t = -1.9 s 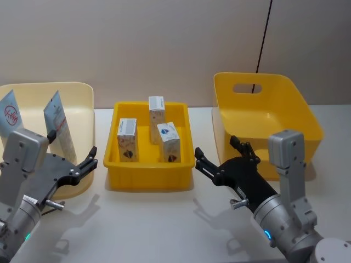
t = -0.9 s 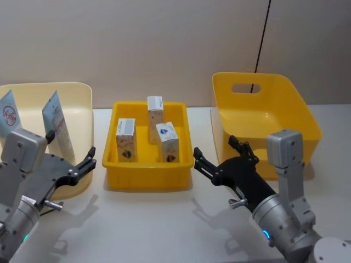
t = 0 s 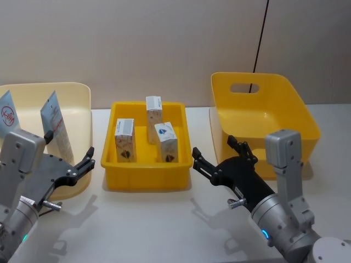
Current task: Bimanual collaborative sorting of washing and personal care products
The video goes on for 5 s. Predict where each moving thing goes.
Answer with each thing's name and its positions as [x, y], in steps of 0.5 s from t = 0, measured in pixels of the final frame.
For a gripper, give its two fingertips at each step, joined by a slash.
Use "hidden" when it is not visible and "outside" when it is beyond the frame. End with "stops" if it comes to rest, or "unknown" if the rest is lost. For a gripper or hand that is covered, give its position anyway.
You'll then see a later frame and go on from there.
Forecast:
blue and white cleanser tube: [60, 130] [60, 130] [60, 130] [60, 130] [60, 130] [60, 130] [60, 130] [61, 130] [63, 127] [65, 126] [63, 122]
left gripper: [50, 133]/[92, 148] [50, 133]/[92, 148] [50, 132]/[92, 148] [49, 132]/[90, 147] [42, 130]/[82, 143] [37, 129]/[76, 138] [40, 125]/[78, 132] [44, 121]/[81, 127] [50, 122]/[81, 124] [61, 122]/[75, 123] [59, 118]/[72, 119]

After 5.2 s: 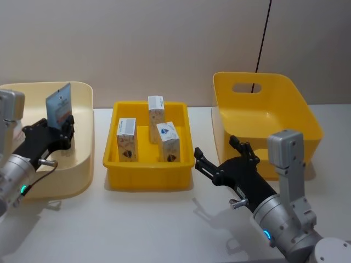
blue and white cleanser tube: [62, 121] [46, 102] [53, 91] [79, 98] [115, 118] [134, 131] [140, 135] [143, 137] stops
left gripper: [58, 116]/[71, 117] [42, 93]/[55, 94] [50, 83]/[64, 84] [80, 90]/[93, 93] [117, 110]/[129, 114] [137, 122]/[148, 128] [142, 126]/[154, 132] [145, 127]/[157, 133] stops
right gripper: [197, 150]/[232, 138] [195, 150]/[230, 138] [195, 150]/[230, 138] [195, 150]/[230, 138] [194, 150]/[229, 138] [190, 153]/[223, 138] [184, 162]/[213, 142] [172, 177]/[196, 150] [156, 183]/[179, 154] [140, 178]/[165, 148] [126, 174]/[152, 142]

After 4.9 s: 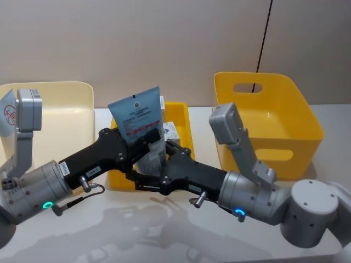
blue and white cleanser tube: [144, 138] [143, 138] [143, 138] [144, 138] [154, 135] [195, 122] [239, 98] [280, 68] [289, 67] [283, 80] [277, 93]
left gripper: [146, 128]/[158, 134] [145, 126]/[158, 133] [143, 124]/[159, 134] [142, 120]/[163, 138] [140, 117]/[163, 142] [141, 117]/[163, 142] stops
right gripper: [128, 174]/[154, 142] [123, 171]/[145, 144] [124, 167]/[139, 149] [124, 165]/[139, 149] [134, 160]/[149, 145] [168, 144]/[185, 133] [211, 116]/[230, 108] [252, 85]/[272, 79] [267, 84]/[287, 79] [264, 97]/[283, 92] [258, 106]/[281, 100]

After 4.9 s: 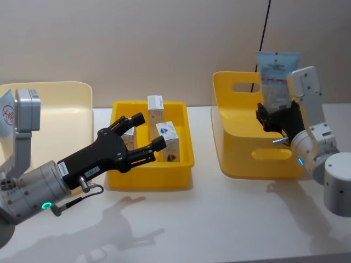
blue and white cleanser tube: [276, 88] [280, 111] [246, 125] stops
left gripper: [143, 117]/[165, 142] [144, 117]/[166, 142] [144, 117]/[166, 142] [144, 117]/[166, 142] [144, 117]/[166, 142] [144, 117]/[165, 142] [129, 124]/[154, 146] [114, 130]/[143, 150] [91, 132]/[125, 151] [70, 134]/[107, 151] [56, 133]/[96, 149]
right gripper: [259, 105]/[279, 100] [253, 110]/[289, 100] [253, 111]/[288, 101] [253, 111]/[288, 101] [248, 100]/[284, 89] [239, 94]/[274, 79] [225, 109]/[259, 95] [210, 124]/[244, 110] [202, 138]/[236, 126] [193, 149]/[228, 137] [185, 148]/[219, 134]

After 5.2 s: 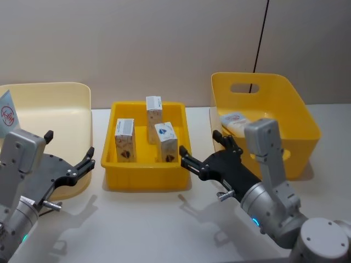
small carton with blue logo: [168, 143] [168, 143] [168, 143] [168, 143] [166, 143] [164, 140] [169, 125] [184, 100] [217, 93] [249, 85] [266, 89]
right gripper: [182, 148]/[216, 133] [168, 147]/[201, 131] [158, 148]/[189, 131] [150, 146]/[180, 130] [150, 142]/[174, 130] [154, 137]/[170, 129] [159, 122]/[176, 114] [174, 97]/[192, 89] [206, 89]/[225, 82] [239, 80]/[259, 75] [256, 84]/[277, 81]

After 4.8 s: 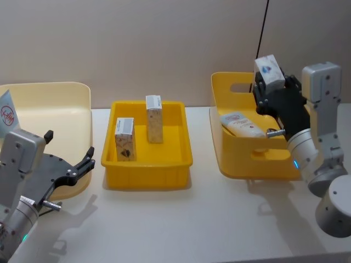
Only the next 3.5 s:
blue and white cleanser tube: [246, 128] [246, 128] [245, 127] [245, 123] [247, 135] [248, 139] stops
small carton with blue logo: [269, 80] [262, 103] [252, 125] hidden [244, 136] stops
right gripper: [258, 75]/[280, 71] [252, 98]/[272, 95] [244, 110]/[265, 108] [235, 116]/[267, 113] [233, 112]/[269, 107] [229, 102]/[265, 96] [223, 91]/[261, 83] [220, 85]/[258, 75]

